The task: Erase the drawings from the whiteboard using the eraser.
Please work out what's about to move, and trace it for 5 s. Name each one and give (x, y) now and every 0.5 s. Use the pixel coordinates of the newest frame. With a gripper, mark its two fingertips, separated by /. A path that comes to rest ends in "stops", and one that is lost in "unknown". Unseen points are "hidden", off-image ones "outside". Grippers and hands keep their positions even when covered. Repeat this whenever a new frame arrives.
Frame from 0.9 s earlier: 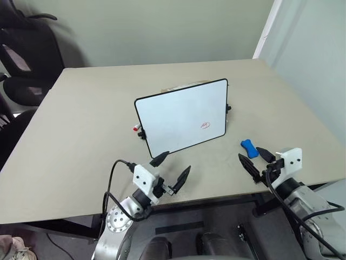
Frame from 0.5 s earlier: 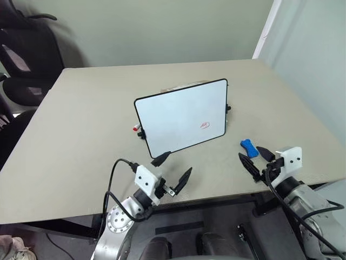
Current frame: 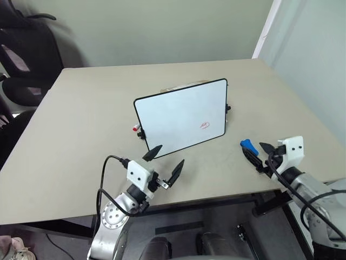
blue bone-shaped eraser: (250, 148) (250, 148) (252, 149) (248, 144) (224, 127) (214, 127) (205, 127) (200, 123) (199, 125) (199, 127) (200, 130)
right gripper: (242, 147)/(259, 142) (250, 150)/(264, 145) (244, 149)/(257, 145) (242, 144)/(249, 141) (219, 127)/(226, 125) (210, 127)/(217, 124) (201, 127)/(208, 124) (196, 123)/(203, 121) (195, 125)/(202, 122) (196, 127)/(202, 125) (196, 130)/(202, 127)

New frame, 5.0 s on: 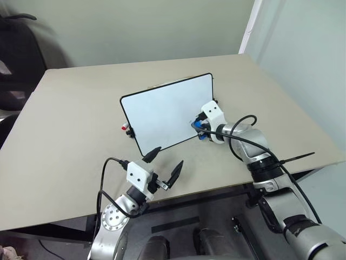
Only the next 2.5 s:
blue bone-shaped eraser: (200, 130) (195, 123) (194, 133) (195, 132) (202, 120) (247, 149)
right gripper: (196, 130)/(202, 127) (191, 123)/(198, 120) (190, 134)/(196, 131) (191, 133)/(197, 129) (198, 120)/(205, 118) (242, 148)/(249, 146)

